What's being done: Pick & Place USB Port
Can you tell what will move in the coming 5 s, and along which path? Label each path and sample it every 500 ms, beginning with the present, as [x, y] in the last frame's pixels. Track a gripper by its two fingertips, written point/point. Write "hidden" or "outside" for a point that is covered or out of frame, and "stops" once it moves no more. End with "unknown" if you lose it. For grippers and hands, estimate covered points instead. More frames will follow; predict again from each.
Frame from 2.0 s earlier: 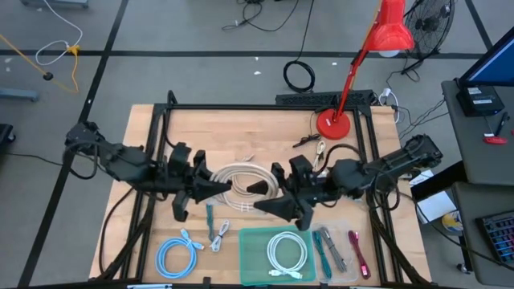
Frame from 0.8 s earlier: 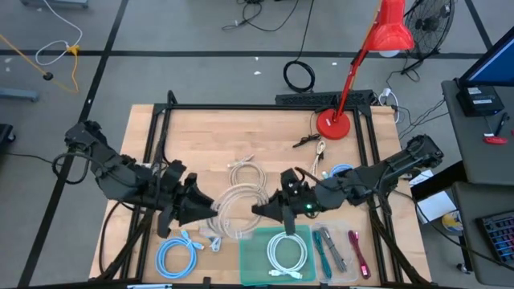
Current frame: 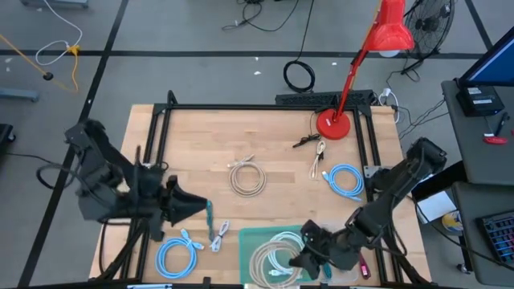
large beige coiled cable: [275, 266] [273, 254] [271, 253] [270, 254] [270, 258] [267, 260] stops
robot's left gripper: [208, 201]/[207, 206] [221, 229]/[221, 234] [219, 230]/[218, 235] [217, 231]/[216, 236] [217, 230]/[216, 235] [216, 229]/[215, 234] [216, 226]/[215, 231] [217, 222]/[217, 227] [222, 211]/[223, 216] [204, 173]/[207, 178] [205, 150]/[208, 154]
robot's right gripper: [289, 263]/[289, 262] [285, 252]/[286, 252] [278, 258]/[278, 258] [281, 252]/[282, 252] [279, 257]/[281, 255] [282, 256]/[286, 252] [273, 253]/[277, 250] [277, 255]/[283, 249] [276, 219]/[282, 213] [268, 180]/[274, 176] [267, 184]/[272, 181]

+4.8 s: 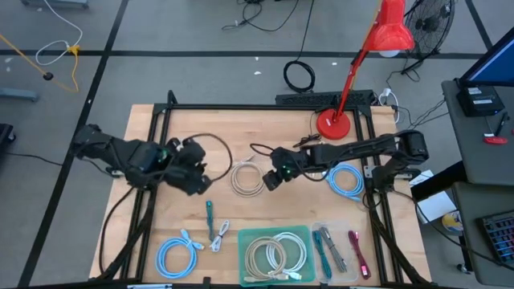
beige coiled cable: [247, 177] [247, 177] [247, 177] [247, 177] [247, 177] [247, 177] [248, 178] [248, 179] [249, 180] [251, 181] [266, 184]
robot's left gripper: [204, 160]/[207, 164] [211, 158]/[214, 162] [220, 180]/[222, 184] [228, 196]/[230, 200] [225, 203]/[227, 207] [225, 203]/[227, 208] [224, 207]/[226, 211] stops
robot's right gripper: [266, 180]/[272, 177] [263, 192]/[268, 189] [259, 188]/[261, 186] [250, 190]/[250, 190] [268, 193]/[268, 193] [251, 187]/[251, 187] [256, 194]/[256, 194] [266, 197]/[266, 197] [252, 182]/[252, 182] [263, 186]/[263, 186] [281, 195]/[281, 195]

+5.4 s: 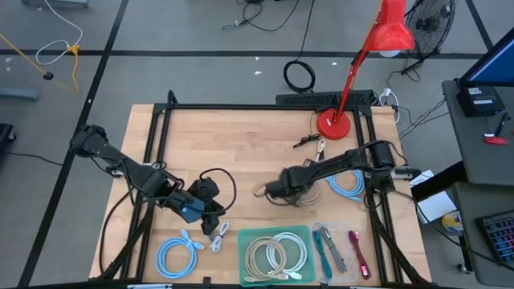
beige coiled cable: [296, 189] [311, 189] [313, 189] [314, 189] [313, 188] [309, 191] [294, 219] [287, 240] [287, 250] [292, 248] [293, 248]
robot's left gripper: [224, 209]/[226, 213] [224, 208]/[226, 212] [224, 207]/[226, 212] [224, 208]/[226, 212] [224, 209]/[226, 213] [224, 209]/[226, 214] [224, 209]/[225, 213] [224, 210]/[226, 214] [227, 220]/[228, 224] stops
robot's right gripper: [305, 182]/[305, 182] [276, 174]/[276, 174] [296, 194]/[303, 189] [294, 204]/[306, 198] [289, 194]/[299, 190] [289, 201]/[290, 200] [284, 228]/[284, 226] [283, 253]/[284, 251] [286, 274]/[287, 271] [293, 272]/[294, 269] [288, 275]/[290, 262]

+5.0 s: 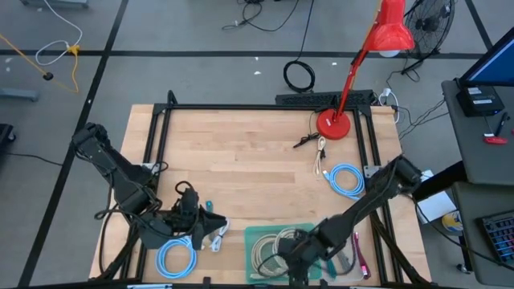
cream bundled USB cable: [320, 156] [320, 156] [320, 156] [320, 156] [319, 156] [319, 156] [319, 157] [315, 160] [307, 160] [297, 157] [287, 154]
robot's left gripper: [226, 219]/[227, 223] [223, 224]/[225, 227] [226, 221]/[228, 226] [227, 217]/[229, 221] [225, 220]/[226, 225] [224, 220]/[225, 225] [224, 220]/[225, 225] [225, 219]/[226, 224] [226, 190]/[229, 194] [258, 175]/[257, 178] [271, 167]/[271, 169]
robot's right gripper: [288, 275]/[290, 262] [280, 221]/[282, 210] [319, 185]/[327, 178] [322, 185]/[332, 180] [315, 168]/[326, 166] [311, 159]/[321, 158] [314, 163]/[324, 162] [311, 166]/[312, 166] [283, 174]/[283, 174] [281, 168]/[281, 168] [283, 165]/[283, 164]

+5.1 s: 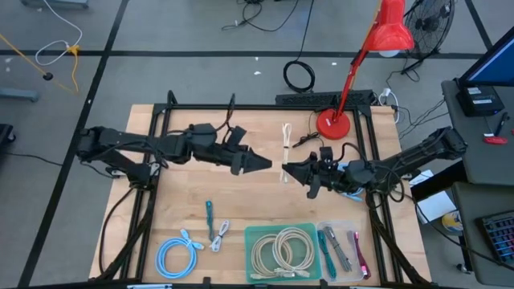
cream bundled USB cable: [285, 153] [282, 156] [277, 160] [275, 160] [270, 161] [265, 163] [258, 170] [251, 189] [259, 190] [269, 190] [274, 198]
robot's left gripper: [272, 163]/[272, 166] [273, 153]/[273, 155] [275, 158]/[276, 159] [276, 158]/[278, 160] [276, 162]/[277, 164] [276, 167]/[276, 167] [268, 169]/[268, 169] [261, 197]/[261, 197] [269, 198]/[269, 198] [278, 193]/[278, 193] [278, 193]/[278, 193]
robot's right gripper: [283, 165]/[283, 164] [280, 169]/[280, 168] [275, 171]/[275, 170] [273, 169]/[273, 169] [265, 171]/[265, 171] [265, 172]/[265, 172] [268, 191]/[266, 188] [269, 180]/[266, 176] [270, 177]/[267, 174] [269, 178]/[266, 175] [268, 178]/[268, 178]

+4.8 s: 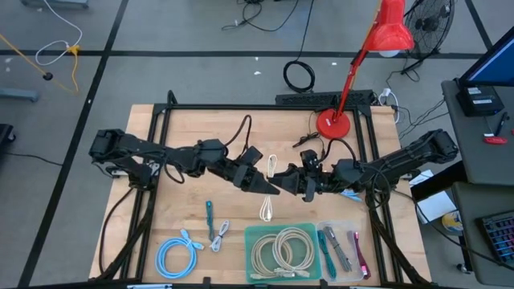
cream bundled USB cable: [269, 189] [281, 212] [294, 234] [314, 259] [334, 260] [338, 255] [340, 256] stops
robot's left gripper: [278, 193]/[278, 193] [269, 208]/[266, 208] [240, 208]/[235, 211] [231, 197]/[229, 200] [232, 222]/[232, 226] [234, 244]/[233, 248] [233, 242]/[232, 246] [234, 241]/[233, 246] [234, 240]/[233, 244] stops
robot's right gripper: [268, 178]/[267, 176] [269, 179]/[269, 179] [283, 204]/[283, 204] [316, 251]/[316, 251] [335, 250]/[335, 250] [336, 248]/[336, 248] [338, 253]/[338, 253] [341, 250]/[341, 250] [337, 252]/[343, 249] [335, 249]/[340, 246] [306, 233]/[307, 229]

